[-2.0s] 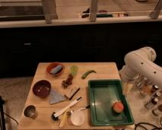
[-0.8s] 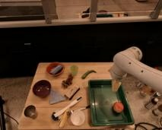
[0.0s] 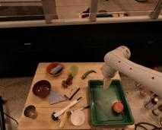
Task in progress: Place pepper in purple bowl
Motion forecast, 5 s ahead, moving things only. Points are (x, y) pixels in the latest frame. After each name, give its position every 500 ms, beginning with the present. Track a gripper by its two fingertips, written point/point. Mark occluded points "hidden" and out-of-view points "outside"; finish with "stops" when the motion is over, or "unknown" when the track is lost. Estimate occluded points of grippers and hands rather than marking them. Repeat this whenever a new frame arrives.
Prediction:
robot's right gripper: (105, 88)/(101, 71) (100, 87)/(97, 71) (96, 86)/(93, 70) (93, 85)/(90, 70) (91, 84)/(88, 70) (92, 84)/(88, 69) (94, 80)/(87, 66) (93, 77)/(85, 64) (93, 76)/(84, 64) (92, 76)/(83, 64) (91, 76)/(82, 65)

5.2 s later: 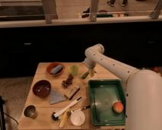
green chili pepper: (88, 74) (88, 74) (88, 74) (88, 74) (88, 74) (89, 75) (91, 76) (90, 76) (85, 77) (80, 78) (75, 79)
robot's right gripper: (91, 77)/(82, 66) (91, 78)/(82, 67) (91, 79)/(82, 68) (92, 80)/(84, 70) (93, 81)/(85, 71) (91, 79)/(88, 74) (91, 77)/(90, 76) (92, 74)/(91, 74) (91, 72)/(90, 71) (84, 71)/(84, 70) (79, 73)/(78, 72)

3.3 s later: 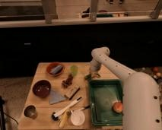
green chili pepper: (92, 76) (87, 77) (82, 78) (77, 79) (71, 80) (66, 81) (61, 81) (56, 82) (51, 83) (46, 84) (44, 86)
robot's right gripper: (91, 76)/(91, 75) (92, 73)/(92, 72) (87, 72)/(86, 71) (82, 72)/(81, 71) (73, 73)/(72, 72) (66, 74)/(65, 74) (60, 77)/(59, 76) (54, 80)/(53, 79) (49, 83)/(48, 82) (46, 85)/(45, 84) (43, 87)/(42, 86)

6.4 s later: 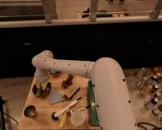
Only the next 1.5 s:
green chili pepper: (42, 89) (42, 88) (43, 87) (45, 87)
robot's right gripper: (42, 91)/(38, 89) (47, 91)/(33, 86) (49, 90)/(32, 84) (49, 89)/(32, 83)

